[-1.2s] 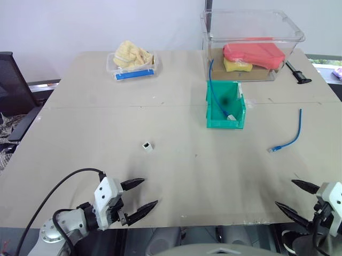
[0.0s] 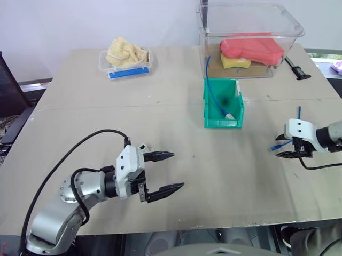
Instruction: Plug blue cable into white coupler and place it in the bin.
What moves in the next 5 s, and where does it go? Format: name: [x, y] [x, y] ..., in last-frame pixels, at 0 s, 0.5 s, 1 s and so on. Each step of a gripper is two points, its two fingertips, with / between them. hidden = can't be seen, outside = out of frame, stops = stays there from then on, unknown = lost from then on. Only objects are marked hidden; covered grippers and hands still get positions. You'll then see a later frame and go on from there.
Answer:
blue network cable: [292, 137] [262, 143] [239, 148] [239, 148] [237, 147] [238, 147] [239, 131] [240, 115] [242, 103] [243, 102] [245, 101]
left gripper: [175, 154]/[185, 183] [174, 155]/[183, 181] [175, 152]/[184, 177] [186, 146]/[193, 170] [200, 145]/[204, 161] [207, 153]/[208, 157] [206, 140]/[208, 145] [205, 128]/[207, 132] [204, 118]/[207, 123] [177, 127]/[185, 135] [149, 136]/[162, 147]
right gripper: [275, 139]/[275, 155] [237, 148]/[237, 155] [215, 149]/[214, 163] [241, 151]/[234, 178] [271, 161]/[253, 186] [274, 161]/[253, 183] [250, 145]/[236, 161] [225, 129]/[219, 138] [207, 117]/[207, 121] [209, 118]/[208, 122] [211, 119]/[210, 123]

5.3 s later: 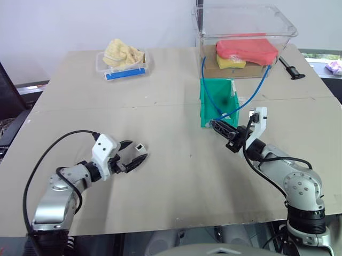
blue network cable: [246, 100] [247, 100] [243, 83] [197, 92] [188, 99] [182, 103] [179, 107] [178, 108] [186, 101] [193, 93] [198, 90]
white coupler: [141, 149] [139, 147] [186, 138] [196, 143] [197, 144] [197, 144] [198, 145] [200, 144] [209, 130] [218, 117] [224, 108]
left gripper: [133, 141]/[148, 154] [138, 145]/[146, 148] [186, 137]/[192, 143] [197, 141]/[200, 148] [198, 142]/[201, 149] [198, 142]/[201, 149] [198, 143]/[202, 151] [201, 141]/[204, 148] [212, 123]/[213, 131] [223, 106]/[221, 113] [230, 95]/[227, 102]
right gripper: [212, 120]/[211, 123] [213, 121]/[212, 124] [216, 125]/[213, 129] [200, 132]/[198, 137] [198, 136]/[196, 141] [198, 137]/[197, 142] [197, 137]/[196, 144] [203, 128]/[200, 144] [228, 127]/[216, 141] [253, 126]/[232, 139] [267, 126]/[242, 138]

